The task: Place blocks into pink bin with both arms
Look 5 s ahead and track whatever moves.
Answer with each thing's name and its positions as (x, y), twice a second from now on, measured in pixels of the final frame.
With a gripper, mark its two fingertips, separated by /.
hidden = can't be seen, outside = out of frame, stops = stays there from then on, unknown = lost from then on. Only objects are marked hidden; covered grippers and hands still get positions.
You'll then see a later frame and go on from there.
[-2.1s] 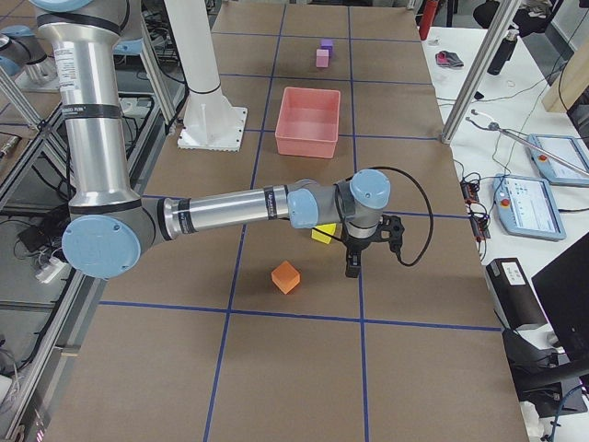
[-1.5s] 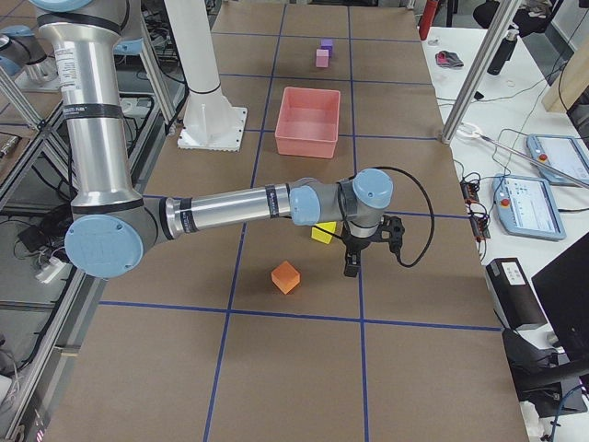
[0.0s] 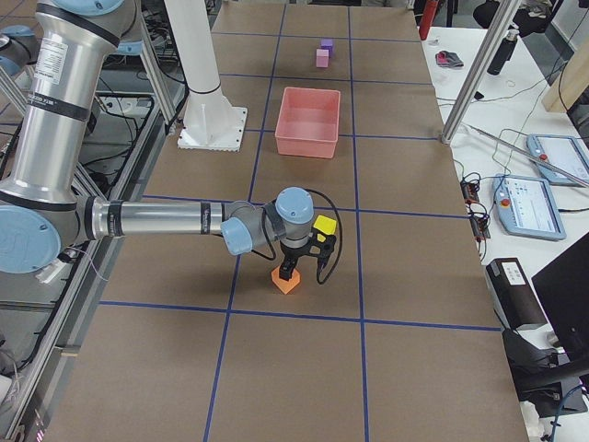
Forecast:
orange block: (285, 277) (285, 277) (285, 277) (286, 278) (286, 279) (292, 269) (302, 252) (311, 233) (309, 193) (307, 152) (305, 116)
robot's left gripper: outside outside outside outside outside outside outside (337, 5)/(337, 11) (331, 29)/(332, 36) (326, 40)/(326, 48) (324, 43)/(324, 51)
robot's right gripper: (300, 249)/(289, 275) (290, 260)/(275, 281) (290, 260)/(272, 281) (291, 261)/(273, 282) (296, 262)/(277, 281) (295, 263)/(277, 282) (293, 265)/(281, 278) (320, 219)/(310, 230) (334, 145)/(325, 156) (313, 110)/(305, 119) (306, 110)/(299, 119)

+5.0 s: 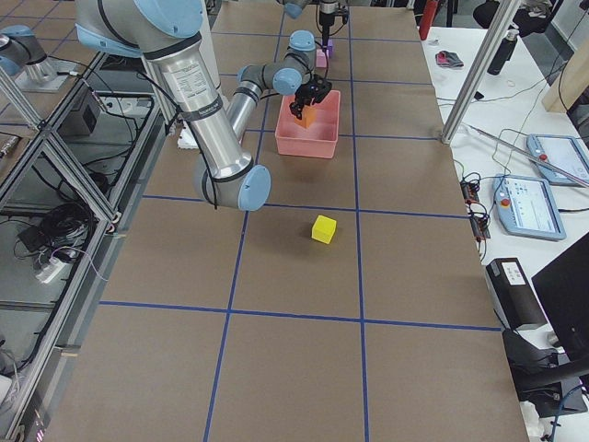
orange block: (306, 115) (303, 123) (300, 130) hidden hidden hidden hidden (298, 134) stops
pink block: (322, 58) (322, 58) (322, 58) (322, 61) (323, 66) (323, 72) (320, 81) (313, 95) (312, 99) (312, 103) (314, 109)
robot's left gripper: (324, 43)/(324, 51) (322, 47)/(321, 56) (321, 50)/(320, 59) (321, 54)/(320, 61) (323, 53)/(323, 58) (327, 57)/(329, 63) (315, 83)/(316, 91) (310, 92)/(311, 100) stops
robot's right gripper: (307, 109)/(299, 118) (302, 113)/(295, 122) (303, 110)/(293, 123) (316, 107)/(303, 122) (330, 136)/(319, 153) (327, 176)/(318, 193) (332, 202)/(323, 219) (333, 210)/(322, 227) (337, 218)/(324, 235) (334, 218)/(320, 234) (328, 219)/(315, 236)

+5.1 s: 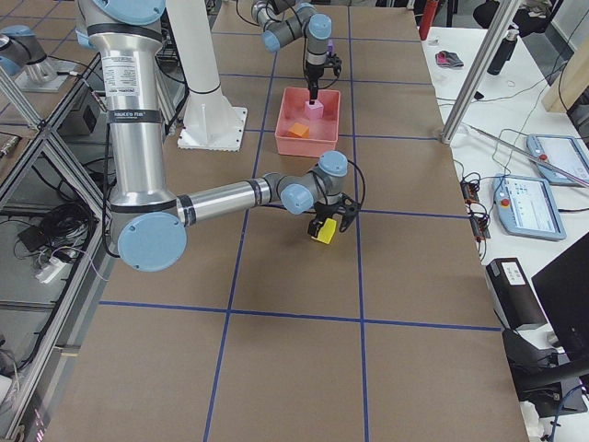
yellow block: (324, 229) (331, 199) (338, 168) (334, 122) (325, 112) (316, 120) (316, 128) (320, 136) stops
robot's left gripper: (310, 90)/(311, 104) (314, 79)/(315, 91) (323, 44)/(321, 55) (335, 20)/(331, 31) (339, 18)/(335, 28) (339, 18)/(335, 28) (338, 19)/(334, 29) (334, 22)/(331, 32) (335, 29)/(335, 39) (331, 38)/(332, 47) (327, 41)/(328, 50)
robot's right gripper: (328, 219)/(315, 236) (324, 220)/(315, 231) (336, 169)/(328, 178) (340, 108)/(330, 117) (320, 102)/(311, 110) (314, 114)/(305, 122) (316, 120)/(308, 128) (317, 125)/(309, 132) (323, 120)/(309, 132) (326, 121)/(312, 133) (327, 123)/(313, 136)

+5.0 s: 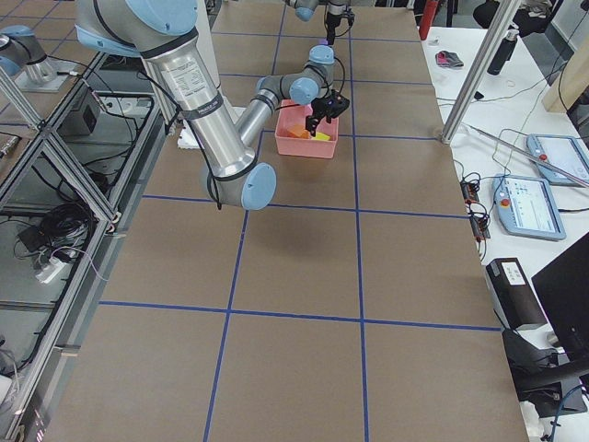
purple block: (327, 48) (326, 48) (325, 49) (326, 49) (328, 51) (329, 52) (317, 73) (304, 93) (296, 109) (296, 115) (296, 119)
robot's left gripper: (327, 41)/(328, 50) (327, 40)/(327, 49) (324, 39)/(324, 47) (321, 42)/(321, 51) (321, 47)/(321, 53) (325, 50)/(326, 55) (315, 69)/(318, 74) (292, 96)/(294, 103) (291, 106)/(294, 114) (293, 105)/(296, 115) (303, 82)/(307, 91)
robot's right gripper: (327, 123)/(313, 136) (327, 126)/(313, 138) (330, 129)/(315, 141) (338, 134)/(324, 147) (342, 145)/(330, 160) (343, 160)/(332, 176) (342, 178)/(331, 194) (341, 184)/(331, 201) stops

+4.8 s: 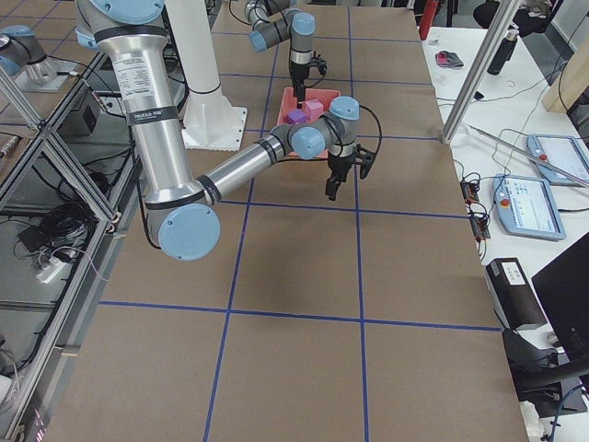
robot's left gripper: (296, 96)/(300, 106) (319, 54)/(320, 63) (345, 12)/(341, 21) outside/(347, 1) outside outside outside outside stops
robot's right gripper: (342, 182)/(332, 199) (349, 194)/(343, 214) (357, 233)/(355, 260) (361, 248)/(359, 277) (351, 254)/(348, 284) (347, 257)/(345, 288) (344, 261)/(342, 291) (338, 258)/(336, 288) (331, 256)/(329, 287) (335, 254)/(334, 285) (331, 258)/(332, 288)

